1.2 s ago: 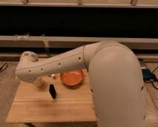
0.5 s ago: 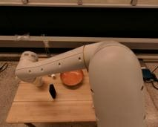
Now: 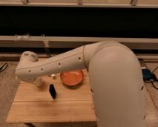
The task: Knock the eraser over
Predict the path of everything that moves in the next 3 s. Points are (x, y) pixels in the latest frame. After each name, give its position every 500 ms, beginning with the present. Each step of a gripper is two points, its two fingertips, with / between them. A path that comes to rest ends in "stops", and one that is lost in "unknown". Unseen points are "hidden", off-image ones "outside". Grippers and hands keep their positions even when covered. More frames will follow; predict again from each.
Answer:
black rectangular eraser: (53, 91) (53, 91) (53, 91) (53, 91) (57, 92) (62, 93) (65, 94)
robot's right gripper: (37, 86)/(17, 80) (37, 85)/(17, 80) (37, 85)/(17, 80) (41, 89)/(23, 84) (48, 91)/(31, 84) (57, 92)/(41, 85) (58, 88)/(41, 81)

